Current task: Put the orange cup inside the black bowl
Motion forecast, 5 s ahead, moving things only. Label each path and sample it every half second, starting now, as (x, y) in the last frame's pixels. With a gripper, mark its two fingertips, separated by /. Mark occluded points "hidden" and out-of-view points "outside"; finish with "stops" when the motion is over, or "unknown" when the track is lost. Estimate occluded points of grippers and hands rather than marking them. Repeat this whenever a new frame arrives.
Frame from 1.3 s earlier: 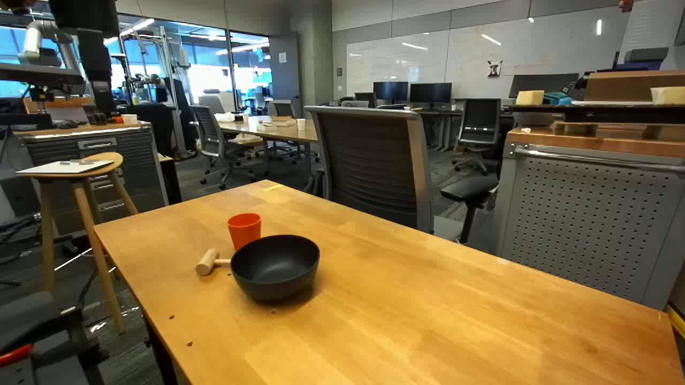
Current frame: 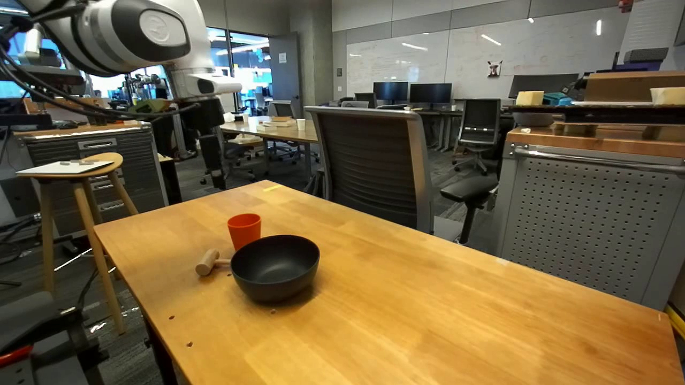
orange cup: (245, 233) (245, 233) (245, 233) (245, 233) (243, 221) (268, 194) (285, 206) (273, 231) (268, 244) (273, 249) (260, 249)
gripper: (222, 186)/(220, 177) (248, 214)/(247, 203) (245, 234)/(247, 221) (246, 241)/(247, 236) (240, 232)/(241, 231) (266, 192)/(266, 192) (285, 207)/(285, 207) (256, 245)/(257, 244) (261, 253)/(262, 252) (271, 255)/(274, 247) (247, 263)/(253, 244)

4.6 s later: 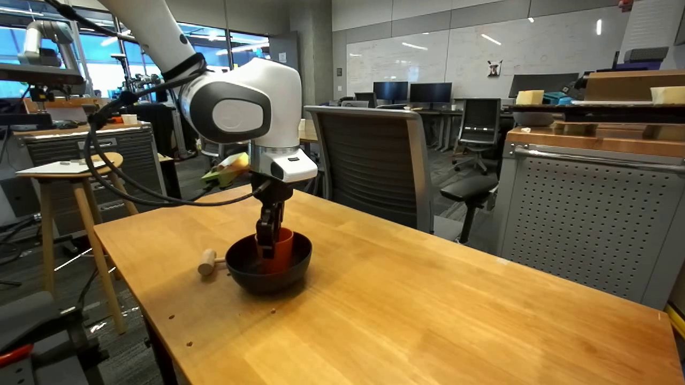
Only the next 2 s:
orange cup: (274, 250) (258, 249) (265, 245) (257, 248) (257, 248)
gripper: (269, 258)/(273, 247) (240, 259)/(245, 240) (222, 215)/(217, 206) (192, 164)/(175, 162) (174, 129)/(149, 129)

